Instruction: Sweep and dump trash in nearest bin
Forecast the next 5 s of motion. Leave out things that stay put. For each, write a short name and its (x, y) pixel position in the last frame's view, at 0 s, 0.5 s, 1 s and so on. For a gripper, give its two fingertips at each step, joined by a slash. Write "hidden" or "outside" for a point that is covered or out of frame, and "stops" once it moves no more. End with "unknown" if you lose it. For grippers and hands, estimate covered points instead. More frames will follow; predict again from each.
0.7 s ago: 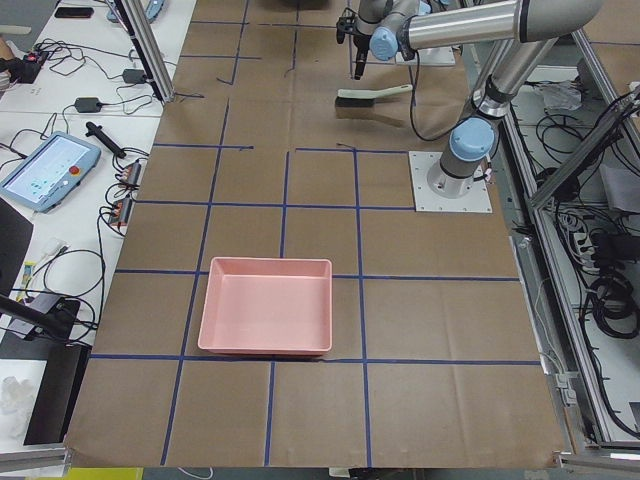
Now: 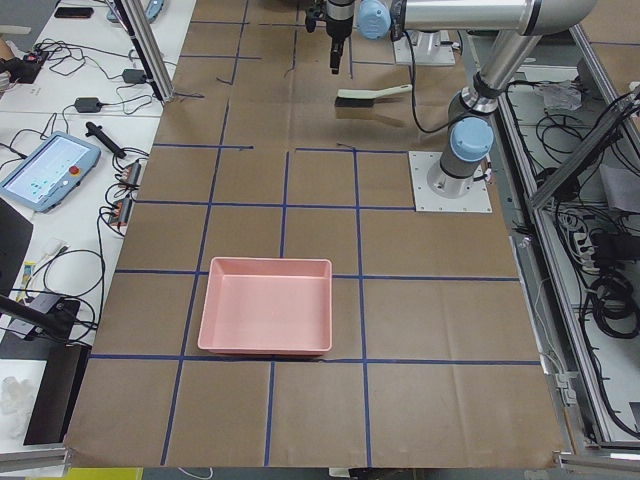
pale green dustpan: hidden hidden hidden hidden hidden hidden hidden (230, 10) (236, 24) (246, 45) (255, 66)
robot's left gripper: (333, 73)/(337, 54) (330, 64)/(332, 42) (326, 77)/(330, 58) (328, 86)/(331, 67) (329, 83)/(331, 64) (332, 80)/(334, 61) (333, 81)/(335, 62) (327, 78)/(329, 59) (330, 74)/(331, 55) (329, 79)/(329, 58) (325, 82)/(329, 64)
robot's right gripper: outside outside outside outside outside outside outside outside (263, 7)/(258, 1) (280, 36)/(277, 31) (292, 60)/(291, 55)

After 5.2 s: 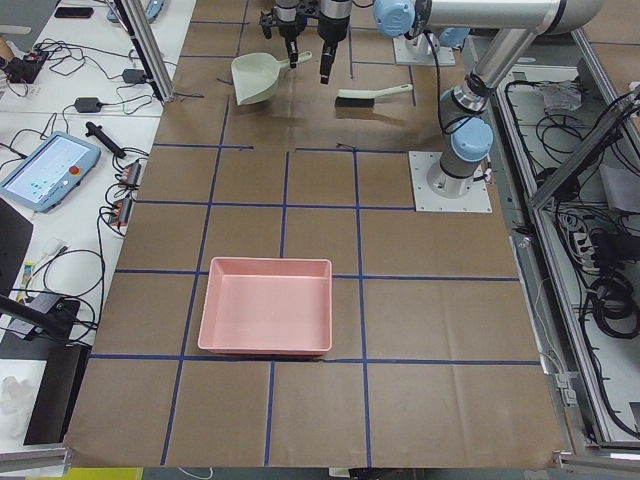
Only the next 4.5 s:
pale green dustpan: (260, 76) (258, 83) (257, 89) stops
robot's right gripper: (295, 69)/(293, 64) (291, 79)/(291, 74) (287, 89)/(287, 83) (289, 89)/(289, 83) (288, 89)/(289, 83) (283, 85)/(284, 71) (281, 54)/(283, 38) (291, 8)/outside outside outside

